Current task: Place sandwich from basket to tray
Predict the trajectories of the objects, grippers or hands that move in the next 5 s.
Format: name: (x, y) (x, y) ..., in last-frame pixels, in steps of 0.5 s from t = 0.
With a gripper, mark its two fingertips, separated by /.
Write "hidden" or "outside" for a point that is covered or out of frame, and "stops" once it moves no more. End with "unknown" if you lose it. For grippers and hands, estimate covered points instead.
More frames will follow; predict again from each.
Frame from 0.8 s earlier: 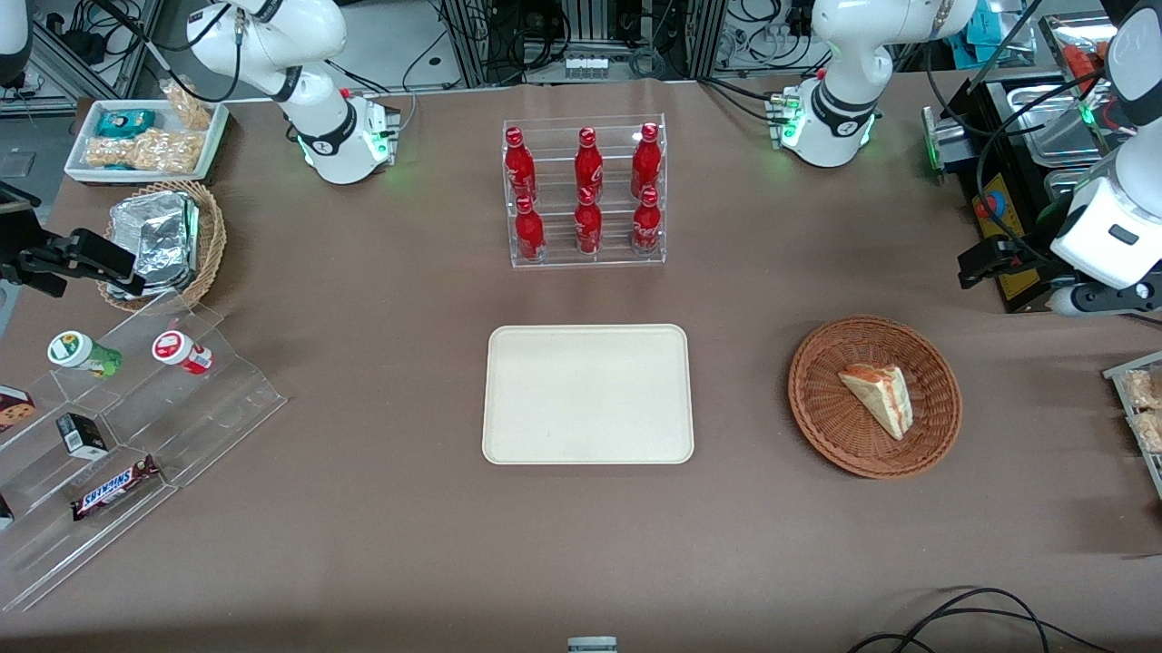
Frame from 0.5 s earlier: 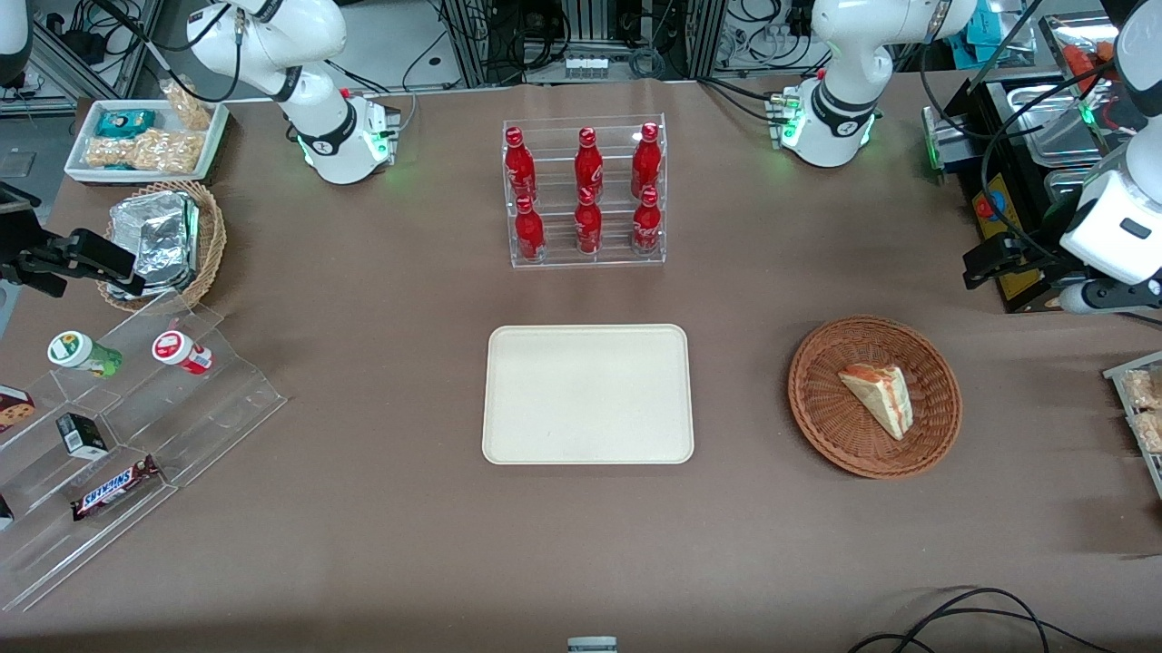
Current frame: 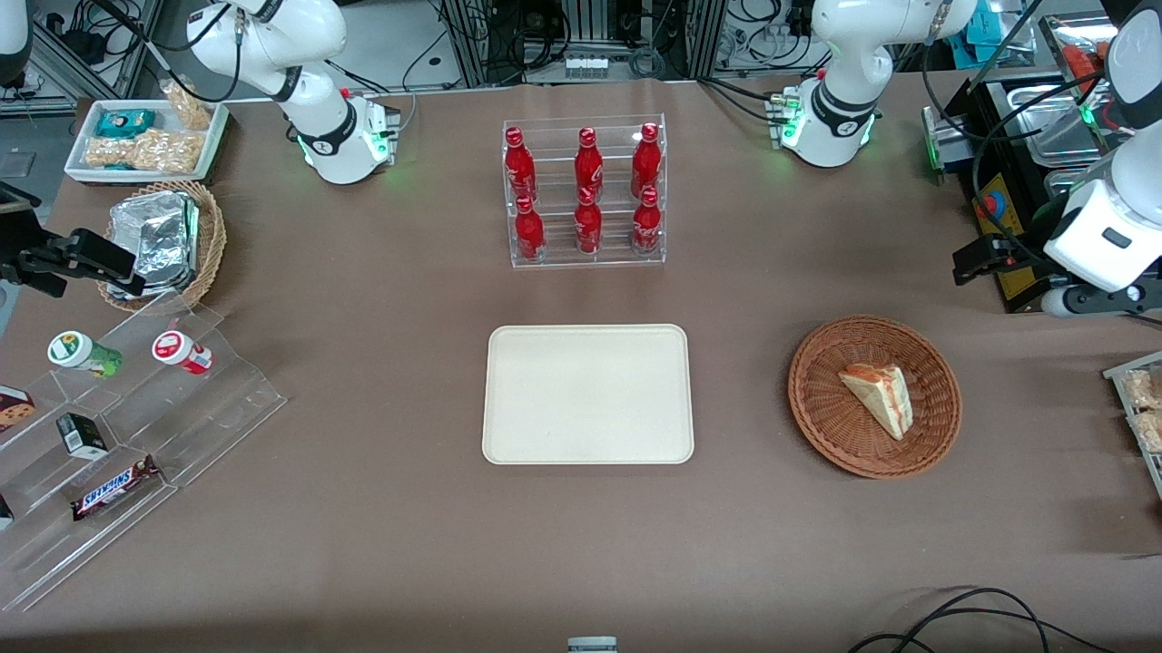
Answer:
triangular sandwich: (879, 397) (879, 397) (879, 397) (879, 397) (855, 390) (818, 377) (706, 391) (611, 397) (593, 396) stops
gripper: (960, 278)/(1032, 271) (927, 304)/(992, 298) (887, 370)/(930, 343) (875, 398)/(904, 360) (881, 386)/(891, 372) (853, 367)/(859, 361) (704, 364)/(712, 362) (605, 375)/(612, 374) (588, 374)/(604, 371) (593, 349)/(647, 337) (695, 354)/(752, 330)

